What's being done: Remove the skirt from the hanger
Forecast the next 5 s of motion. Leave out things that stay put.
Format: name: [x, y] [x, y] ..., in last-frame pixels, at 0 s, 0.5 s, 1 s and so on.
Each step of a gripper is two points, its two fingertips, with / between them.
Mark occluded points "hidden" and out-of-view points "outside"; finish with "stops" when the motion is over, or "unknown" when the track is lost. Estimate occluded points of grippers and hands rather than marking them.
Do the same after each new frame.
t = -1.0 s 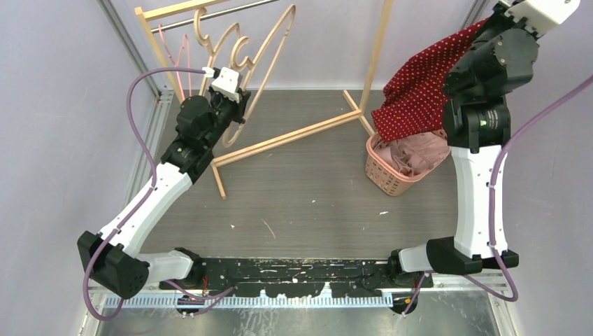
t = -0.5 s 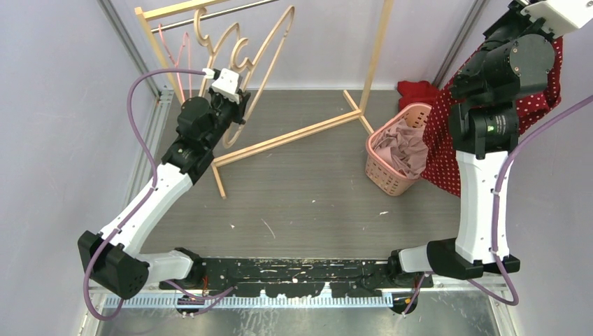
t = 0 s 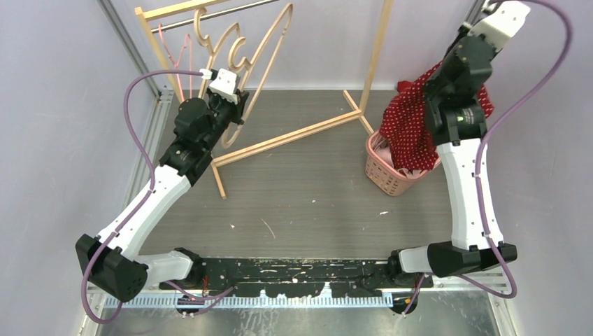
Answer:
red polka-dot skirt: [428, 117] [409, 128] [411, 130] [415, 130] [409, 130] stops
wooden hanger: [256, 74] [256, 74] [255, 77] [254, 79] [252, 75] [247, 65] [247, 56] [252, 50] [247, 46] [242, 45] [236, 45]
robot's left gripper: [245, 91]/[246, 91] [245, 91]/[246, 92] [245, 92]/[246, 92] [244, 95]/[245, 95] [243, 93]/[244, 93] [242, 80]/[243, 81] [242, 63]/[244, 64] [250, 61]/[252, 61] [242, 55]/[244, 55] [241, 50]/[243, 50] [230, 64]/[238, 64]
robot's right gripper: [485, 39]/[485, 39] [479, 92]/[480, 92] [428, 152]/[428, 153] [417, 147]/[419, 150] [407, 126]/[424, 142] [409, 100]/[431, 115] [404, 104]/[425, 117] [406, 98]/[427, 112] stops

